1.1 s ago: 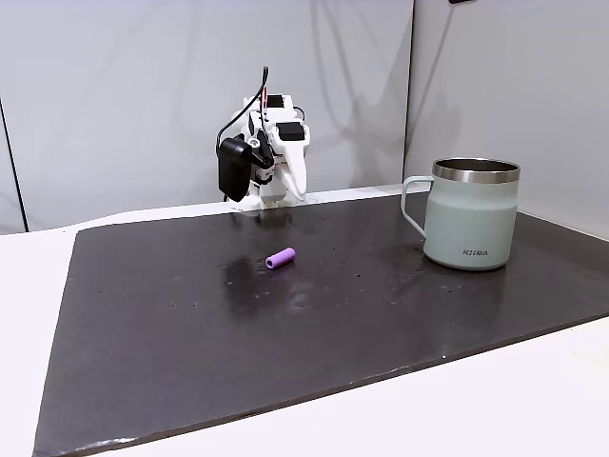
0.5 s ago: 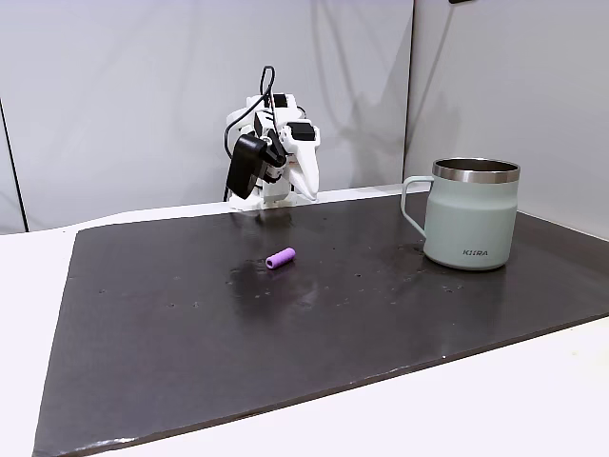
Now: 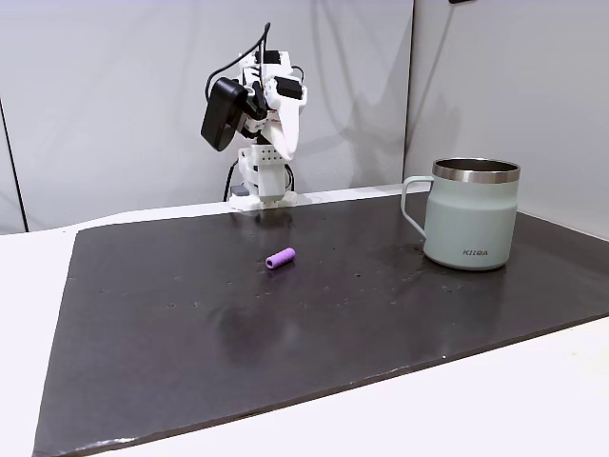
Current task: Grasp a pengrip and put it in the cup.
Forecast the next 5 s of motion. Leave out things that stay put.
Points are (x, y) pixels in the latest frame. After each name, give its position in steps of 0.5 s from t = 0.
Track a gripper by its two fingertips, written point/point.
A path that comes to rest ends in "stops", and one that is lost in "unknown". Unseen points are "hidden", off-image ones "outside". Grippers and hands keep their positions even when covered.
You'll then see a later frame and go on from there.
purple pen grip: (281, 258) (281, 258) (281, 258) (281, 258) (280, 258) (283, 257) (304, 224) (345, 162) (392, 118) (443, 116) (476, 129)
white robot gripper: (287, 160)/(291, 158) (272, 188)/(279, 185) (261, 216)/(272, 213) (265, 243)/(286, 243) (269, 259)/(292, 263) (274, 258)/(287, 263) (296, 224)/(303, 229) (340, 161)/(346, 165) (383, 120)/(394, 119) (432, 122)/(446, 116) (467, 134)/(483, 128)

